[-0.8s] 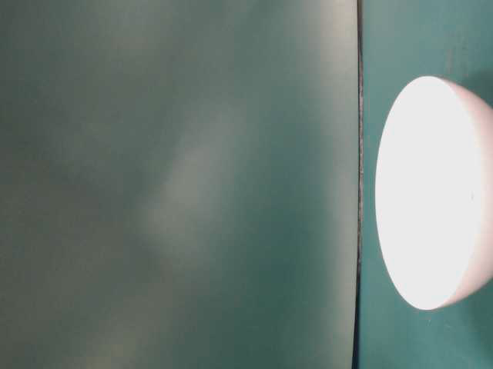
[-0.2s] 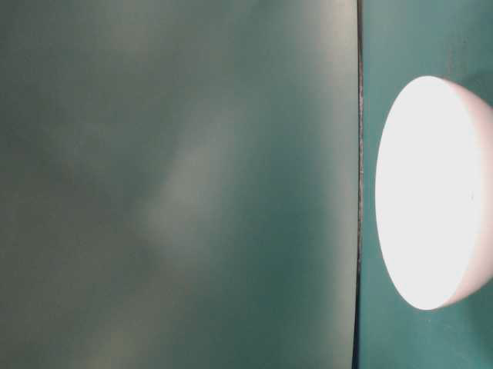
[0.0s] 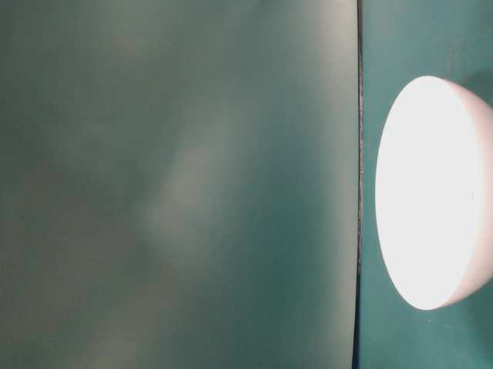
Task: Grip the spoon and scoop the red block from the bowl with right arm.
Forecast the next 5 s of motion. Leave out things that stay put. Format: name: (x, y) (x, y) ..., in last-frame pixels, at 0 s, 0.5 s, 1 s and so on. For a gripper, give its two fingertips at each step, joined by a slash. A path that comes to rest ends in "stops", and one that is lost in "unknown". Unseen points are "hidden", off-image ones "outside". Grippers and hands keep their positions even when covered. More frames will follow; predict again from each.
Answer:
red plastic spoon: hidden hidden hidden hidden hidden (486, 23) (374, 64) (320, 106) (369, 111) (407, 110) (426, 137)
small red block: (481, 197) (481, 197) (481, 197) (481, 197) (481, 197) (481, 197) (481, 197) (481, 197) (481, 197) (481, 197) (470, 212)
black robot gripper: outside outside outside outside outside outside (264, 35)/(275, 27) (282, 64)/(290, 55) (321, 83)/(326, 76) (361, 86)/(364, 81) (384, 118)/(387, 112)

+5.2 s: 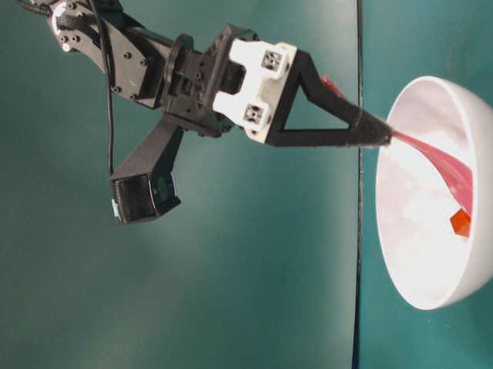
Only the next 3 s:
red plastic spoon: (431, 156) (434, 154) (419, 176) (357, 184) (294, 192) (239, 184) (186, 166)
small red block: (463, 223) (463, 220) (445, 241) (373, 249) (302, 256) (243, 244) (193, 220)
black robot gripper: (390, 138)/(393, 133) (394, 135)/(397, 130) (379, 153)/(382, 148) (322, 158)/(329, 152) (265, 163)/(276, 156) (213, 150)/(224, 143) (162, 127)/(174, 120)

